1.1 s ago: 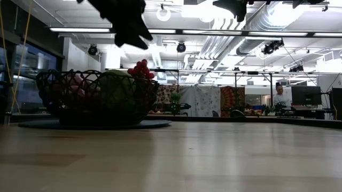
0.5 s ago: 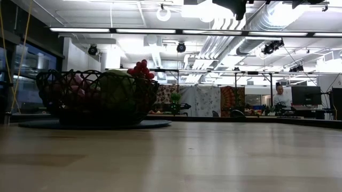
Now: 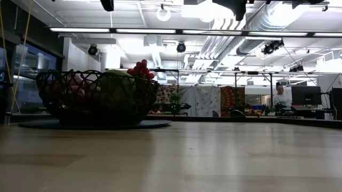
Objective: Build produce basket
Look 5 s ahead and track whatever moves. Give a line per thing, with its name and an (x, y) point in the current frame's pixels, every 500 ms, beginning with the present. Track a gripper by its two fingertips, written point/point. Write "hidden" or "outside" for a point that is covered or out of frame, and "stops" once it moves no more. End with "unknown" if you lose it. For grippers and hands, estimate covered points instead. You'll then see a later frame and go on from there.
robot's left gripper: outside outside outside outside outside (79, 2)/(79, 2) (88, 34)/(88, 34) (87, 42)/(87, 42) stops
robot's right gripper: outside outside outside outside outside outside outside outside (249, 5)/(249, 5) (271, 10)/(271, 10) (272, 35)/(272, 35)

